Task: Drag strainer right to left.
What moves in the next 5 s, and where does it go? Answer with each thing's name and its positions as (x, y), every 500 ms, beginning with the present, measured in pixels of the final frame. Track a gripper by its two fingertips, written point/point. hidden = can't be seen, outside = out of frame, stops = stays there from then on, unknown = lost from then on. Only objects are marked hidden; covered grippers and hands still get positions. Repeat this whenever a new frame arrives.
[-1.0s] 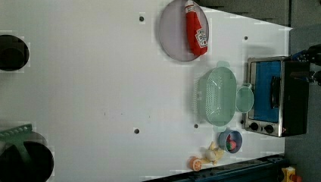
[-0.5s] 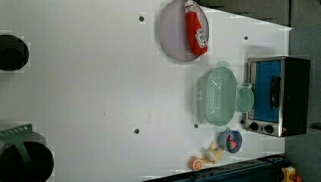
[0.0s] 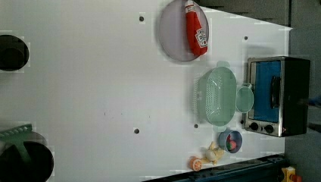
green oval strainer: (216, 97) (216, 97) (216, 97) (215, 97) (210, 98) (200, 97) (189, 96) (174, 97) (159, 99) (144, 100) (134, 100)
black robot gripper: (298, 102)/(306, 126) (242, 99)/(252, 120) (216, 84)/(221, 105) (204, 85)/(204, 106) (194, 93)/(196, 112) (185, 92)/(187, 111) (176, 90)/(177, 111) (159, 90)/(161, 111) (143, 89)/(145, 111) (127, 88)/(129, 112) (111, 89)/(113, 114)

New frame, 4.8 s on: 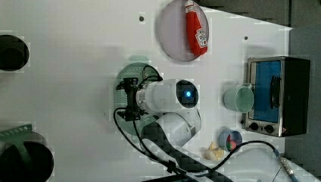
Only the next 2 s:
green oval strainer: (137, 100) (128, 100) (122, 101) stops
black robot gripper: (116, 88)/(117, 113) (105, 91)/(108, 115) (108, 93)/(113, 117) (165, 74)/(173, 101) (216, 51)/(225, 81)

